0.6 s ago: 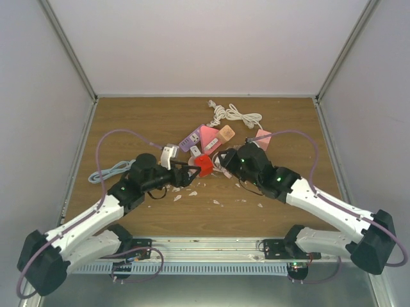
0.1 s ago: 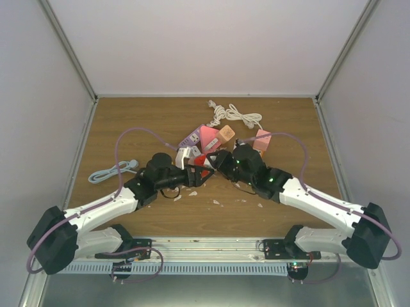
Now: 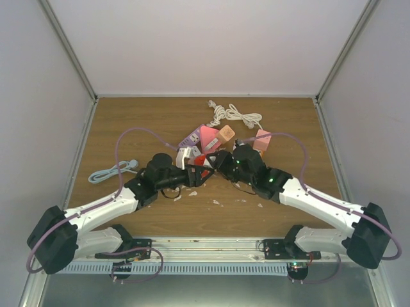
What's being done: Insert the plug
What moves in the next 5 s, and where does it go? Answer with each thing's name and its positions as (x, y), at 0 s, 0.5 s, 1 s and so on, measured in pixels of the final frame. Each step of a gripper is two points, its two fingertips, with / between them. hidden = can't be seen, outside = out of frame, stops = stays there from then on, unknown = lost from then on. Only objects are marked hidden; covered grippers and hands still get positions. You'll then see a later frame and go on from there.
white plug adapter: (209, 162) (211, 164) (213, 165) (209, 164) (209, 169) (208, 168) (207, 170) (198, 167) (185, 162) (172, 157) (165, 157)
robot's left gripper: (204, 169)/(213, 171) (209, 170)/(213, 172) (210, 169)/(214, 171) (207, 168)/(211, 170) (206, 172)/(209, 175) (205, 170)/(208, 173) (208, 173)/(210, 177) (191, 166)/(202, 173) (124, 162)/(147, 160) (111, 170)/(135, 165) (114, 170)/(139, 166)
robot's right gripper: (207, 157)/(213, 162) (209, 163)/(215, 168) (206, 162)/(215, 170) (212, 168)/(219, 164) (219, 177)/(220, 170) (216, 174)/(218, 168) (211, 172)/(210, 169) (201, 167)/(202, 164) (188, 155)/(192, 151) (167, 154)/(170, 149) (164, 162)/(166, 157)

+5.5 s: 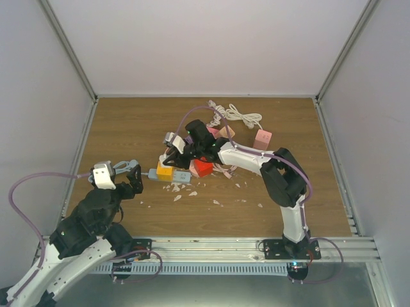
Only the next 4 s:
robot's left gripper: (115, 169)/(140, 166) (115, 169)/(140, 166) (115, 169)/(140, 166) (115, 169)/(140, 166) (116, 169)/(140, 166) (116, 169)/(140, 166) (117, 169)/(142, 166) (126, 168)/(150, 168) (124, 163)/(146, 167)
robot's right gripper: (164, 163)/(165, 158) (162, 163)/(164, 158) (163, 163)/(165, 158) (164, 166)/(165, 160) (164, 168)/(166, 162) (163, 167)/(165, 161) (166, 170)/(173, 156) (181, 166)/(193, 153) (230, 154)/(252, 152)

